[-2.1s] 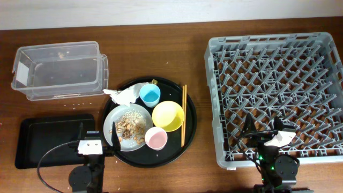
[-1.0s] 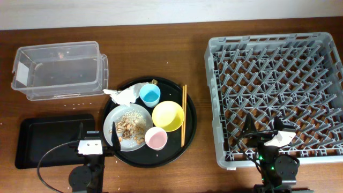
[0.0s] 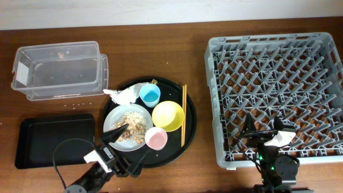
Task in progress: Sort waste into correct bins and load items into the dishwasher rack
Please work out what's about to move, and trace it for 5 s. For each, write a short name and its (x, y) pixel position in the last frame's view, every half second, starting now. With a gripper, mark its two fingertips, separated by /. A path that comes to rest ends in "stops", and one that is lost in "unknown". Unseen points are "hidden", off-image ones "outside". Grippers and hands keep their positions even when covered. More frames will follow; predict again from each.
white paper napkin: (131, 93) (131, 93) (131, 93) (131, 94) (130, 96) (129, 98) (129, 99) (129, 105) (102, 91) (75, 77) (74, 77)
crumpled white tissue: (116, 96) (116, 96) (116, 96) (116, 96) hidden hidden hidden hidden hidden (105, 105) (105, 105)
gold foil wrapper: (140, 88) (140, 88) (140, 88) (139, 88) (136, 89) (133, 90) stops
robot's left gripper: (129, 125)/(149, 149) (113, 102)/(136, 106) (109, 99)/(120, 88) (120, 97)/(124, 92) (115, 87)/(115, 87) (115, 101)/(120, 95) (114, 100)/(117, 96) (117, 101)/(117, 101) (53, 107)/(53, 107) (52, 64)/(68, 47) (92, 114)/(104, 100)

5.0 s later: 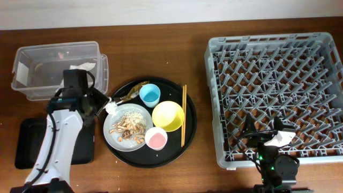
crumpled white tissue: (105, 105) (107, 106) (99, 89) (88, 70) (85, 67) (85, 67) (85, 67) hidden hidden (85, 67) (85, 67)
gold foil wrapper: (132, 92) (132, 92) (132, 92) (132, 92) (132, 92) (132, 92) (132, 92) (115, 73) (84, 60) (53, 75) (53, 79)
robot's left gripper: (92, 114)/(104, 100) (102, 112)/(110, 99) (96, 93)/(96, 93) (62, 71)/(81, 54) (114, 102)/(134, 94) (109, 103)/(128, 88) (116, 104)/(129, 90) (121, 97)/(121, 97) (65, 55)/(65, 55) (23, 90)/(45, 65) (51, 141)/(75, 117)

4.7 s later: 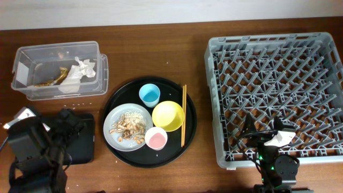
pink cup: (156, 138) (156, 138) (156, 138) hidden hidden hidden hidden hidden hidden (160, 146) (168, 143)
robot's left gripper: (47, 132)/(70, 108) (52, 141)/(75, 117) stops
robot's right gripper: (249, 114)/(275, 117) (237, 116)/(251, 115) (242, 94)/(247, 96) (132, 155)/(155, 138) (138, 146)/(149, 139) (143, 140)/(143, 140) (137, 155)/(147, 148) (151, 151)/(161, 144) (141, 156)/(153, 148) (145, 150)/(158, 143) (175, 129)/(186, 125)

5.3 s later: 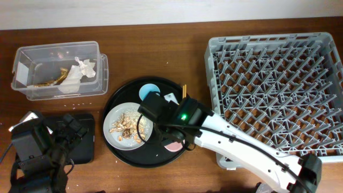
pink cup: (173, 141) (174, 141) (204, 112) (251, 65) (246, 72) (244, 79) (257, 88) hidden (259, 92) stops
blue cup: (150, 95) (150, 95) (150, 95) (150, 95) (150, 95) (150, 95) (150, 95) (150, 95) hidden hidden (268, 95)
robot's right gripper: (165, 133)/(178, 127) (160, 148)/(164, 145) (232, 75)/(233, 75) (257, 62)/(257, 62) (260, 65)/(260, 65) (253, 74)/(253, 74) (284, 80)/(288, 85) (170, 92)/(186, 88) (139, 100)/(147, 93) (147, 90)/(147, 90) (260, 91)/(260, 92)

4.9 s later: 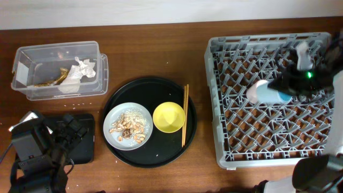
blue cup: (273, 93) (234, 105) (244, 110) (250, 118) (252, 122) (251, 122) (247, 118) stops
yellow bowl: (169, 117) (169, 117) (169, 117) (169, 117) (169, 117) (169, 117) (169, 117) (169, 117) (171, 120) (244, 78) (258, 38)
wooden chopstick: (186, 115) (186, 115) (186, 115) (186, 115) (186, 115) (186, 115) (186, 115) (186, 115) (190, 115) (166, 115) (157, 115)
wooden chopstick: (184, 116) (184, 116) (184, 116) (184, 116) (184, 116) (184, 116) (184, 116) (184, 116) (187, 117) (164, 117) (154, 116)
robot's right gripper: (269, 85)/(269, 85) (239, 100)/(239, 100) (253, 107)/(254, 110) (249, 107)/(250, 108) (228, 103)/(238, 104) (213, 95)/(215, 95) (185, 90)/(201, 88) (158, 129)/(165, 125) (162, 132)/(163, 131) (207, 68)/(207, 68) (259, 27)/(259, 27)

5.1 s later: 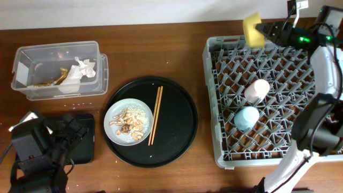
yellow bowl: (254, 31) (262, 45) (265, 51) (266, 55) (268, 57) (268, 57) (268, 57) (268, 57) (268, 57) (268, 57) hidden
wooden chopstick: (157, 115) (157, 115) (157, 115) (157, 115) (157, 115) (157, 115) (157, 115) (157, 115) (164, 116) (182, 117) (231, 75)
wooden chopstick: (154, 116) (154, 116) (154, 116) (154, 116) (154, 116) (154, 116) (154, 116) (154, 116) (156, 116) (162, 115) (162, 115)
grey plate with food scraps: (129, 122) (129, 122) (129, 122) (129, 122) (129, 122) (129, 122) (129, 122) (129, 122) (132, 118) (139, 110) (139, 110)
round black tray: (151, 122) (151, 122) (151, 122) (151, 122) (151, 122) (151, 122) (151, 122) (151, 122) (153, 121) (158, 120) (158, 120)
robot's right gripper: (256, 27)/(256, 27) (263, 39)/(263, 41) (309, 38)/(318, 49) (268, 43)/(269, 43) (272, 37)/(282, 41) (170, 92)/(192, 96) (155, 98)/(177, 101) (158, 104)/(175, 106) (162, 106)/(173, 108) (183, 102)/(183, 102) (229, 64)/(232, 64)

